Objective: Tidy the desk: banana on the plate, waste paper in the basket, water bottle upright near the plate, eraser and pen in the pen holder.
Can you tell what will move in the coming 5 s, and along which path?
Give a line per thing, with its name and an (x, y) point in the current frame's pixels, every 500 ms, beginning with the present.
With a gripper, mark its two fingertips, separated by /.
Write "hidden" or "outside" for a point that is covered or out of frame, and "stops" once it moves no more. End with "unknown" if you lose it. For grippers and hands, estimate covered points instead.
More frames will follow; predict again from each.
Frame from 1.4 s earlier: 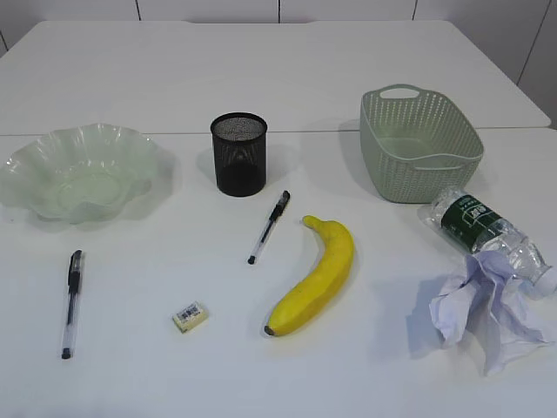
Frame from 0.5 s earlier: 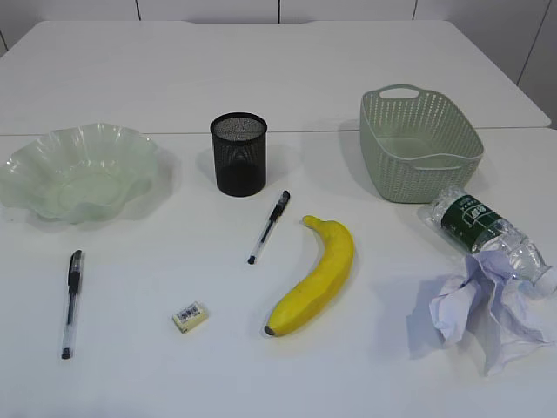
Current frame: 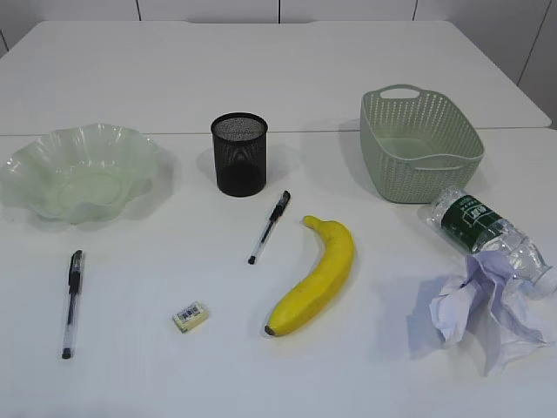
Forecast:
robot's left gripper: outside outside outside outside outside (99, 83)/(138, 79) (194, 158)/(231, 163) (269, 165)/(305, 172) (293, 209)/(326, 222) (312, 242)/(352, 260) (323, 245)/(362, 262)

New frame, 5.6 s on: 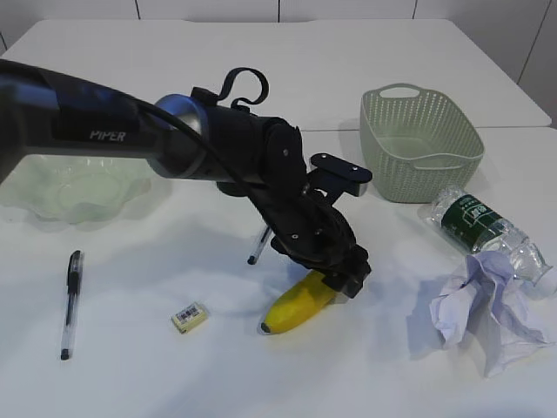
yellow banana: (322, 279) (322, 276) (316, 247) (285, 202) (165, 133) (85, 118) (90, 140) (96, 162) (102, 167) stops
robot's left gripper: (329, 274)/(366, 296) (329, 281)/(359, 299) (332, 290)/(348, 300) (317, 211)/(333, 222) (180, 138)/(195, 143) (105, 130)/(121, 132) (108, 155)/(123, 156) (86, 153)/(113, 153) (83, 156)/(112, 155) (51, 87)/(79, 86) outside/(19, 119)

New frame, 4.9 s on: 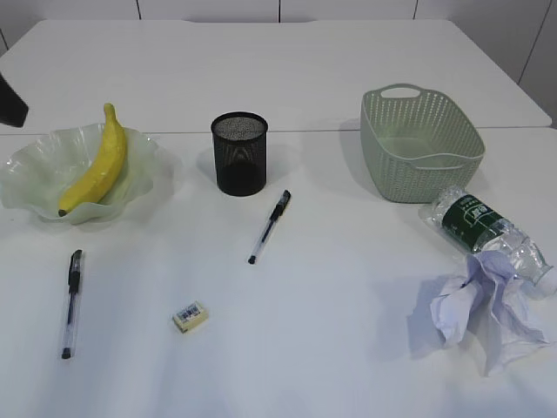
robot's left gripper: (5, 117)/(38, 114) outside outside outside outside outside outside outside stops
robot's right gripper: outside outside outside (517, 201)/outside (470, 256)/(524, 250) (466, 274)/(517, 264) (460, 288)/(508, 276) (451, 301)/(495, 289) (453, 294)/(486, 286) (463, 291)/(476, 287) (469, 287)/(469, 287)

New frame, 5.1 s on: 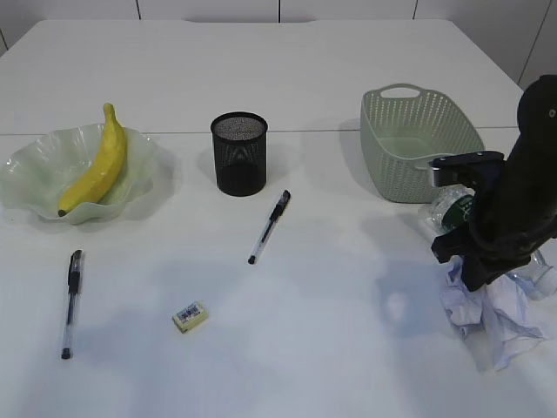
crumpled white paper: (492, 309) (492, 309) (498, 292) (495, 222) (466, 126) (425, 113) (418, 134) (412, 144) (410, 148) stops
robot's right gripper: (469, 287)/(469, 287) (468, 288)/(469, 288) (478, 271)/(478, 270) (484, 211)/(484, 211) (454, 104)/(454, 104) (411, 93)/(412, 93) (405, 112)/(410, 112) (395, 110)/(429, 104) (414, 57)/(453, 54) (470, 106)/(514, 100) (503, 241)/(548, 229)

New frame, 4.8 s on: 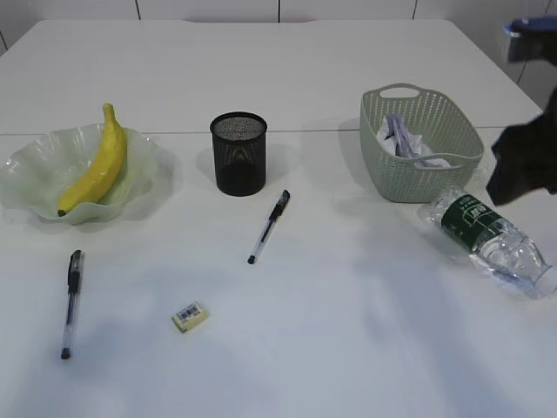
clear water bottle with green label: (490, 237) (490, 237) (490, 237) (490, 237) (490, 237) (489, 237) (489, 236) (490, 235) (491, 234) (494, 232) (499, 228)
robot's right gripper: (496, 196)/(541, 187) (545, 237)/outside (530, 278)/outside (541, 286)/outside (529, 296)/outside (530, 299)/(555, 289) (526, 296)/(555, 284) (513, 278)/(546, 263) (499, 276)/(531, 263) (504, 277)/(525, 268) (515, 281)/(536, 273)

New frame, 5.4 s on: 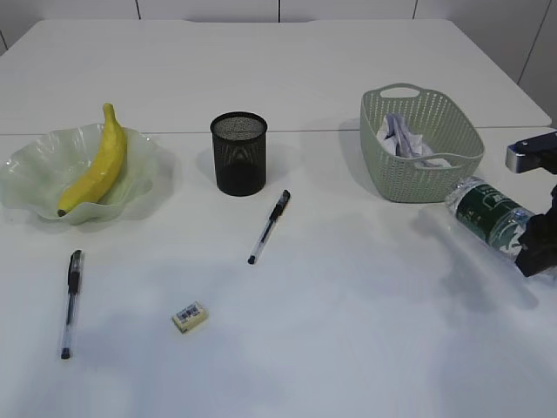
clear water bottle with green label: (503, 225) (473, 230) (442, 235) (413, 261) (382, 275) (358, 263) (344, 249) (343, 253) (328, 253) (311, 246) (292, 229)
robot's left gripper: outside outside outside outside (4, 77)/(15, 124) (120, 152)/(115, 215) (194, 142)/(190, 201) (277, 150)/(267, 210) (301, 183)/(283, 249) (322, 200)/(301, 265) (323, 193)/(300, 269)
robot's right gripper: (523, 269)/(544, 261) (511, 251)/(528, 240) (475, 267)/(486, 249) (469, 309)/(475, 283) (447, 358)/(451, 324) (405, 322)/(410, 287) (392, 309)/(402, 278) (387, 312)/(401, 284) (373, 316)/(388, 290) (338, 286)/(357, 265) (324, 278)/(344, 260)

